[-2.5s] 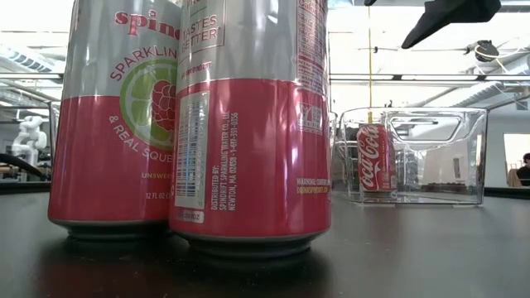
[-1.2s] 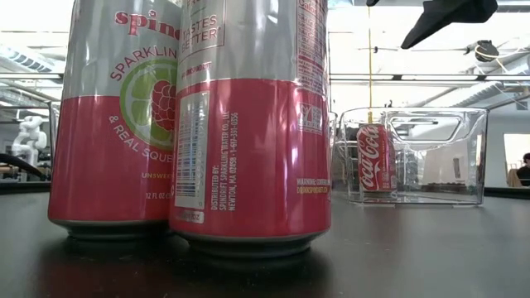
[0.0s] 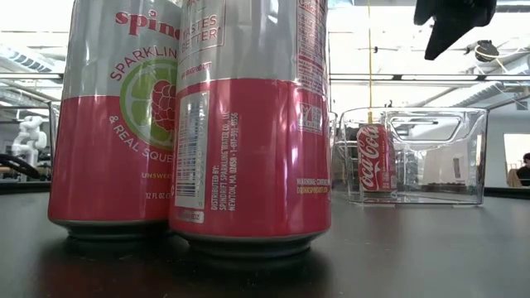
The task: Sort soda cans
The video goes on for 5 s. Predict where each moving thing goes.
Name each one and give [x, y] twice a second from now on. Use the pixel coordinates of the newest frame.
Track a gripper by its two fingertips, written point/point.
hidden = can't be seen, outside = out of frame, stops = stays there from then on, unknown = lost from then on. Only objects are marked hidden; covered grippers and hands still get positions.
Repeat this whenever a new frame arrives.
robot's left gripper: outside outside [143, 0]/outside [177, 62]/[174, 49] [188, 109]/[184, 101] [191, 122]/[189, 115] [188, 132]/[186, 126] [192, 132]/[191, 126] [193, 132]/[192, 126] [192, 102]/[196, 91] [174, 58]/[179, 36]
robot's right gripper: [416, 27]/[428, 60] [427, 29]/[437, 62] [408, 22]/[429, 58] [389, 13]/[419, 53] [386, 13]/[421, 53] stops

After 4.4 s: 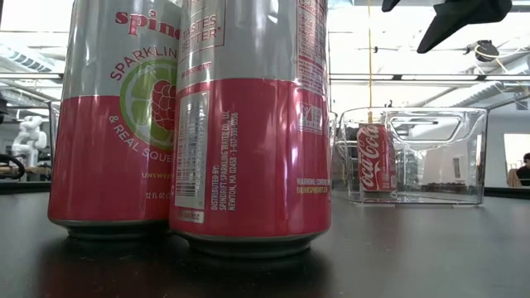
robot's left gripper: [191, 110]/[194, 100] [179, 70]/[185, 51] [147, 36]/[148, 1] [117, 51]/[117, 9] [90, 48]/[81, 8] [83, 45]/[71, 7] [84, 45]/[72, 7] [91, 39]/outside [92, 40]/[87, 0] stops
robot's right gripper: [384, 14]/[419, 53] [385, 14]/[418, 53] [398, 15]/[425, 54] [525, 12]/outside outside outside outside outside outside outside outside

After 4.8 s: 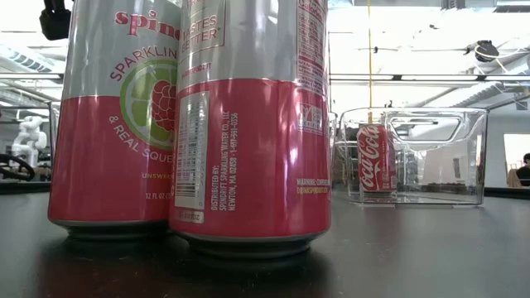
red Coca-Cola can: hidden hidden hidden hidden hidden hidden hidden hidden [503, 43] [445, 85] [386, 127]
robot's right gripper: outside outside outside outside outside outside outside outside outside [425, 47]/[440, 63] [374, 111]/[390, 116]

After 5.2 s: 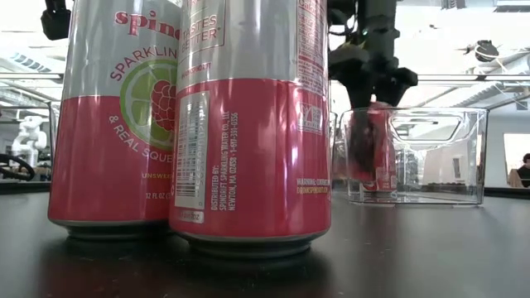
red Coca-Cola can: [369, 142] [363, 148] [358, 153] [355, 156] [354, 156] [354, 156] [355, 157] [356, 157] [358, 158] stops
robot's right gripper: [360, 125]/[381, 128] [343, 134]/[370, 136] [341, 136]/[370, 137] [335, 135]/[369, 136] [334, 124]/[367, 127] [347, 115]/[384, 120] [356, 151]/[392, 146] [354, 163]/[389, 152] [352, 158]/[386, 147] [366, 110]/[402, 108] [404, 33]/[445, 52]

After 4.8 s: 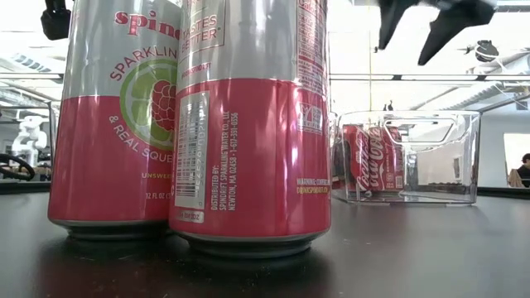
robot's left gripper: [95, 42]/[92, 4] [100, 41]/[87, 5] [100, 41]/[87, 5] [100, 41]/[87, 5] [100, 41]/[87, 5] [100, 41]/[87, 5] [100, 41]/[87, 5] [100, 41]/[87, 5] [100, 41]/[87, 5] [101, 41]/[88, 6] [108, 43]/[97, 12]
robot's right gripper: [381, 54]/[419, 68] [461, 21]/[514, 37] outside outside outside outside outside outside outside outside outside

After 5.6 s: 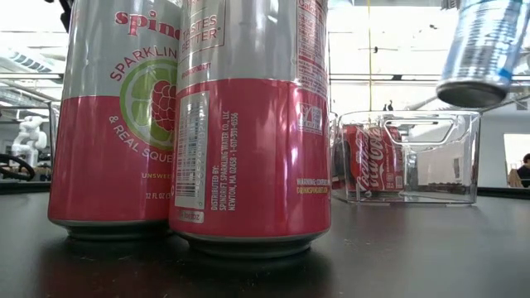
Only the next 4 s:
blue and silver can: [484, 45] [396, 34] hidden hidden hidden hidden hidden hidden hidden
robot's left gripper: [114, 43]/[103, 8] [138, 24]/outside [160, 27]/outside [187, 15]/outside [228, 31]/outside [253, 38]/outside [264, 30]/outside [276, 40]/outside [282, 30]/outside
robot's right gripper: outside/[527, 4] outside/[436, 13] outside/[331, 9] outside/[285, 21] outside/[286, 22] outside/[287, 23] outside/[291, 28] stops

